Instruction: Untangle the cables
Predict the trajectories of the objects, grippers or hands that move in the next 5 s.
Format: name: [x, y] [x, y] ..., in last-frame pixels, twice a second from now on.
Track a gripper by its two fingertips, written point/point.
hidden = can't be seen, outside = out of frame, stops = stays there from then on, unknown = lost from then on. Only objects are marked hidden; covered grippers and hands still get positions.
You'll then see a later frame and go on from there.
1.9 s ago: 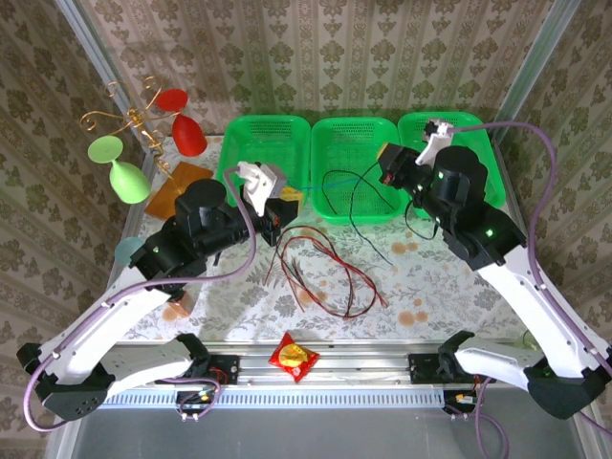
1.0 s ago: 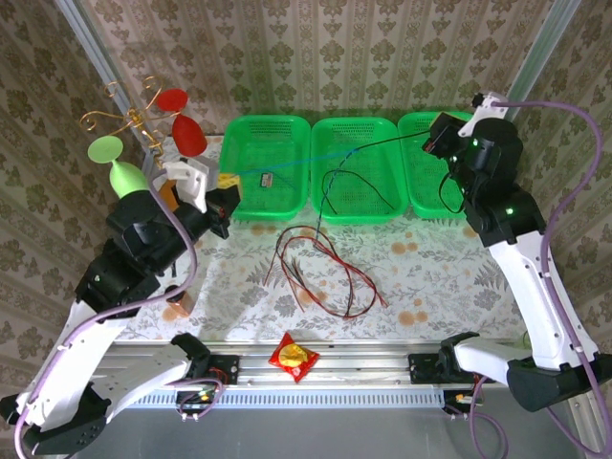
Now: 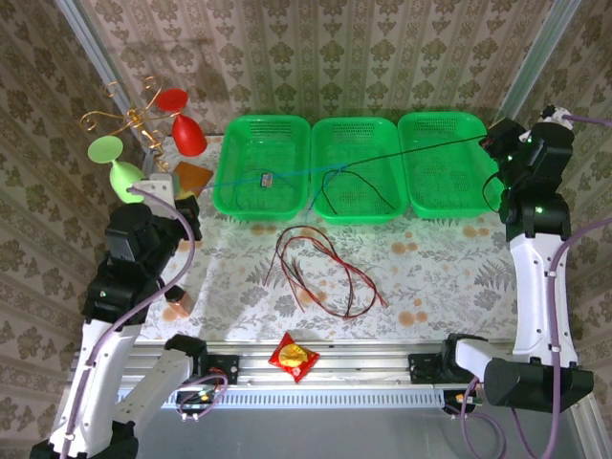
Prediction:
blue cable: [279, 177] [259, 190] [244, 206] [230, 223] [217, 237] [209, 241] [217, 235] [225, 230] [237, 218] [256, 195] [274, 177]
black cable: [382, 159] [402, 161] [419, 163] [434, 166] [440, 162] [409, 142] [389, 157] [370, 172] [357, 181] stops
robot's left gripper: [190, 194]/[191, 194] [185, 210]/[185, 210] [178, 225]/[178, 225] [178, 228]/[178, 228] [183, 221]/[183, 221] [188, 217]/[188, 217] [201, 217]/[201, 217] [206, 218]/[206, 218] [198, 188]/[198, 188] [219, 156]/[219, 156] [247, 156]/[247, 156]
robot's right gripper: [503, 123]/[503, 123] [528, 126]/[528, 127] [540, 124]/[540, 125] [539, 123]/[539, 124] [515, 97]/[516, 98] [450, 59]/[451, 60] [375, 90]/[376, 91] [363, 193]/[366, 194] [359, 140]/[389, 145] [315, 189]/[333, 171] [288, 220]/[301, 198]

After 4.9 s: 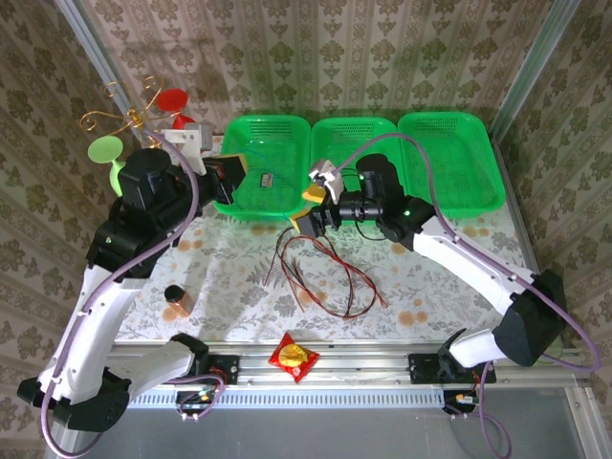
blue cable: [271, 179] [284, 168] [285, 148] [287, 132] [289, 121] [286, 120] [283, 140] [285, 163] [279, 162] [257, 115] [252, 89]
robot's left gripper: [243, 158]/[243, 158] [262, 150]/[262, 150] [252, 119]/[252, 119] [251, 92]/[251, 92] [252, 79]/[252, 79] [254, 84]/[254, 84] [226, 94]/[226, 94] [217, 133]/[218, 133] [187, 138]/[187, 138] [199, 80]/[199, 80] [198, 25]/[198, 25]
robot's right gripper: [292, 217]/[304, 196] [279, 190]/[305, 169] [295, 192]/[327, 175] [295, 203]/[326, 181] [268, 208]/[297, 185] [259, 177]/[270, 169] [283, 191]/[284, 191] [308, 213]/[309, 212] [337, 210]/[338, 210] [296, 192]/[299, 190] [288, 191]/[304, 186]

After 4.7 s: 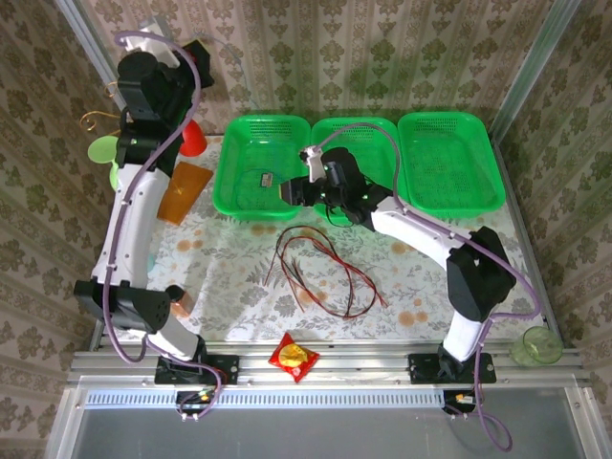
blue cable: [247, 86] [255, 90] [263, 95] [266, 147] [265, 170] stops
robot's left gripper: [199, 43]/[199, 43] [209, 37]/[209, 37] [224, 47]/[224, 46] [246, 119]/[246, 119] [268, 185]/[269, 185] [254, 164]/[278, 166] [262, 184]/[288, 189] [252, 264]/[275, 263] [251, 282]/[271, 279] [246, 286]/[265, 281] [244, 289]/[263, 284]
robot's right gripper: [282, 187]/[294, 184] [302, 195]/[319, 190] [306, 191]/[323, 186] [327, 195]/[345, 189] [345, 209]/[364, 204] [356, 217]/[376, 213] [371, 262]/[391, 263] [344, 285]/[359, 277] [320, 293]/[330, 281] [299, 295]/[304, 285] [301, 294]/[303, 291]

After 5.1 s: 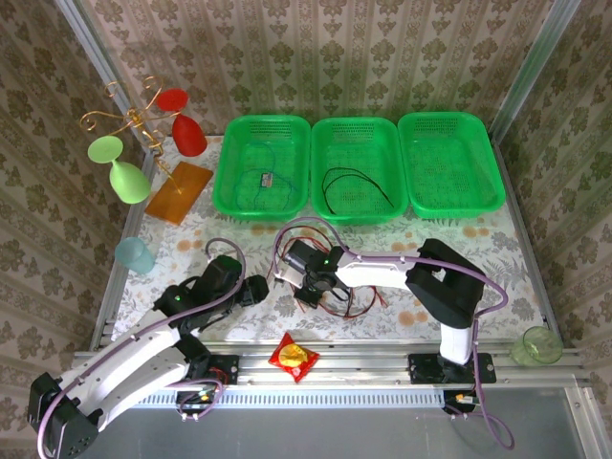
red cable: [321, 260] [321, 260] [321, 260] [321, 260] [323, 259] [328, 255] [337, 252] stops
red cable: [323, 259] [323, 259] [323, 259] [323, 259] [325, 258] [331, 255] [339, 252] stops
robot's left gripper: [243, 290]/[263, 285] [244, 289]/[263, 284] [245, 288]/[264, 283] [244, 287]/[263, 282] [242, 289]/[261, 283] [254, 267]/[273, 263] [290, 249]/[306, 246] [320, 233]/[328, 231] [319, 228]/[325, 223] [324, 224]/[328, 220] [320, 223]/[322, 221]
robot's right gripper: [302, 293]/[303, 292] [301, 285]/[301, 285] [298, 291]/[302, 284] [299, 291]/[301, 286] [300, 282]/[301, 282] [315, 243]/[316, 243] [325, 234]/[325, 233] [328, 232]/[328, 232] stops

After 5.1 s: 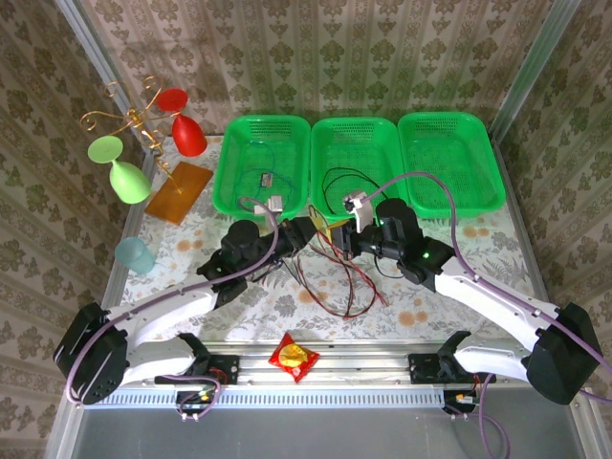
red cable: [337, 249] [343, 229] [349, 209] [354, 173] [333, 138] [283, 150] [236, 163] [206, 189] [187, 213] [143, 225] [124, 214]
red cable: [340, 250] [349, 230] [358, 210] [380, 175] [401, 141] [417, 147] [424, 154] [429, 176] [430, 199] [450, 225] [481, 229]
robot's left gripper: [319, 223]/[321, 222] [306, 221]/[306, 221] [322, 184]/[322, 184] [322, 141]/[322, 141] [278, 129]/[278, 129] [193, 154]/[193, 154] [138, 181]/[138, 181] [93, 212]/[93, 212] [68, 239]/[68, 239] [63, 239]/[63, 239] [86, 223]/[86, 223]
robot's right gripper: [328, 229]/[329, 229] [341, 223]/[341, 223] [395, 185]/[396, 185] [444, 153]/[445, 153] [470, 143]/[471, 143] [512, 152]/[514, 153] [541, 162]/[542, 163] [554, 174]/[555, 174] [563, 197]/[564, 198] [559, 212]/[560, 213] [544, 211]/[545, 211]

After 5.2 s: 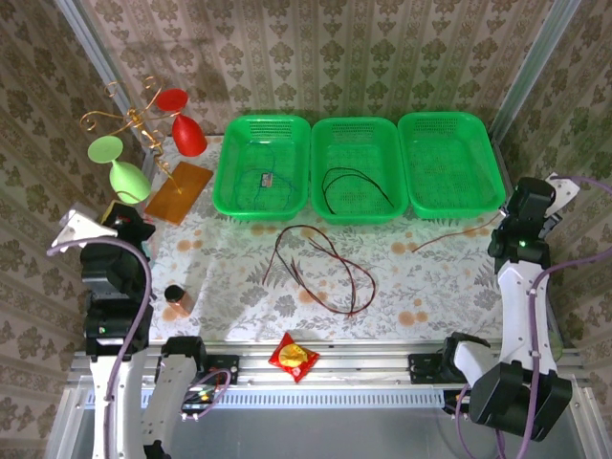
red cable: [136, 206] [170, 198] [185, 199] [199, 200] [204, 202] [208, 204] [209, 205] [213, 191] [241, 181] [257, 177] [270, 170]
red cable: [485, 222] [498, 176] [481, 146] [464, 117] [443, 155] [441, 168] [447, 167] stops
robot's left gripper: [116, 203]/[116, 203] [133, 182]/[133, 182] [150, 174]/[150, 174] [165, 178]/[165, 178] [172, 180]/[172, 180] [178, 182]/[178, 182] [180, 183]/[180, 183] [180, 169]/[180, 169] [200, 155]/[200, 155] [221, 152]/[221, 152] [213, 161]/[228, 156]
robot's right gripper: [539, 200]/[540, 201] [540, 136]/[541, 137] [547, 71]/[548, 72] [505, 77]/[506, 78] [459, 153]/[460, 154] [442, 183]/[442, 183] [430, 178]/[453, 187] [411, 164]/[438, 170] [293, 205]/[314, 185] [263, 206]/[273, 195] [285, 189]/[286, 189]

